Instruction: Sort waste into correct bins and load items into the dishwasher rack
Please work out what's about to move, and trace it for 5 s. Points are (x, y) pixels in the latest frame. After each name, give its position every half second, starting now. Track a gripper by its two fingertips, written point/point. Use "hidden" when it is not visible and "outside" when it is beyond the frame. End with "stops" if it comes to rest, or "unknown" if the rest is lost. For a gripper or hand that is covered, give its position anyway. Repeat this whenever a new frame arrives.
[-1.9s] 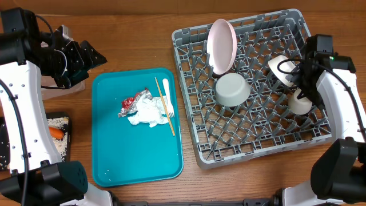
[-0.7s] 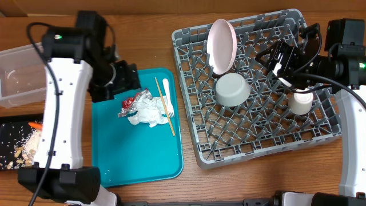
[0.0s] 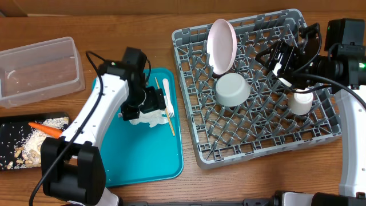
crumpled white napkin: (149, 111) (149, 111) (149, 113) (145, 121) (140, 115) (136, 108) (86, 91) (50, 95) (45, 105) (49, 107) (49, 107)
wooden chopstick: (165, 106) (165, 106) (164, 108) (162, 116) (156, 119) (165, 117) stops
robot's left gripper: (138, 116)/(162, 108) (137, 127)/(156, 115) (145, 122)/(151, 117) (148, 129)/(148, 129) (138, 118)/(138, 118) (135, 110)/(135, 110) (87, 83)/(87, 83) (30, 83)/(31, 78) (15, 83)/(23, 63) (39, 109)/(52, 87) (43, 120)/(57, 100)

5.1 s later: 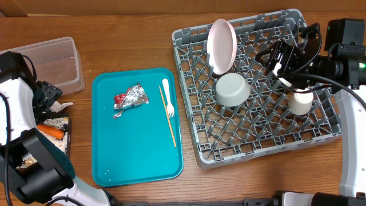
crumpled white napkin: (49, 107) (49, 107) (50, 104) (28, 85) (28, 81) (38, 78) stops
robot's left gripper: (40, 119)/(55, 100) (50, 114)/(53, 111) (46, 108)/(46, 108) (21, 75)/(21, 75) (14, 70)/(18, 63) (18, 65)/(34, 39) (113, 57)/(138, 47) (117, 74)/(142, 79) (120, 77)/(142, 84) (122, 86)/(142, 96) (124, 88)/(132, 92)

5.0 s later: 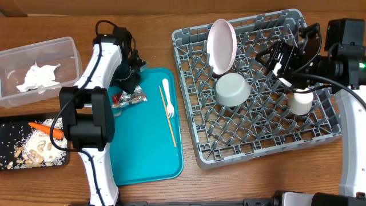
red and silver foil wrapper: (129, 99) (90, 76) (51, 53) (39, 69) (43, 70) stops
robot's left gripper: (124, 88)/(132, 92) (130, 67)/(130, 67) (59, 36)/(60, 36) (10, 68)/(32, 47) (70, 62)/(90, 44) (121, 68)/(149, 61) (69, 65)/(99, 49) (21, 135)/(45, 103) (35, 142)/(54, 110) (115, 107)/(144, 95) (149, 122)/(175, 114)
robot's right gripper: (257, 58)/(277, 72) (257, 58)/(277, 72) (257, 58)/(277, 72) (257, 58)/(277, 72) (257, 58)/(277, 72) (257, 58)/(277, 72) (257, 58)/(277, 72) (228, 65)/(250, 76) (178, 93)/(209, 93) (276, 44)/(304, 63) (287, 43)/(314, 65)

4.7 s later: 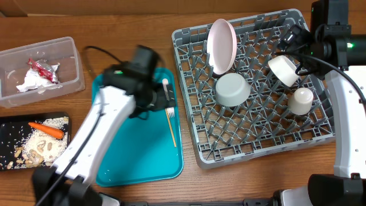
wooden chopstick: (168, 116) (167, 116) (167, 117) (165, 117) (159, 118) (154, 120) (148, 119) (140, 100) (132, 82) (142, 67) (192, 70)
robot's left gripper: (143, 111)/(172, 103) (143, 121)/(169, 112) (147, 123)/(173, 118) (144, 127)/(169, 123) (136, 130)/(162, 124) (147, 126)/(155, 124) (144, 129)/(144, 129) (105, 80)/(105, 79) (84, 81)/(84, 81) (149, 65)/(150, 64) (199, 72)/(199, 72)

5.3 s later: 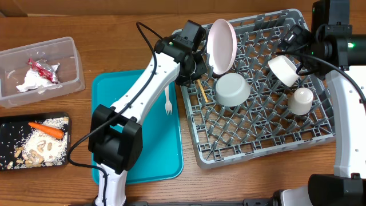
wooden chopstick: (196, 76) (190, 71) (185, 76) stops
robot's left gripper: (195, 75)/(195, 75) (178, 76)/(196, 68) (162, 81)/(181, 75) (153, 88)/(170, 83) (155, 96)/(171, 91) (155, 99)/(169, 95) (156, 97)/(170, 94) (153, 98)/(168, 97) (154, 97)/(168, 95) (154, 97)/(168, 96) (151, 98)/(165, 97)

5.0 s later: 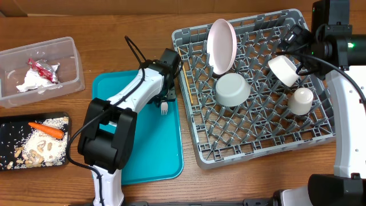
white plastic fork: (165, 96) (158, 94) (158, 94) (158, 94) (158, 95) (159, 92) (174, 65) (184, 61) (186, 70) (185, 76) hidden
robot's left gripper: (151, 98)/(165, 97) (149, 93)/(162, 91) (150, 93)/(163, 95) (154, 93)/(163, 94) (157, 96)/(159, 96) (157, 89)/(158, 89) (177, 58)/(178, 58) (193, 57)/(194, 57) (179, 63)/(197, 53) (178, 71)/(199, 63) (179, 101)/(201, 97)

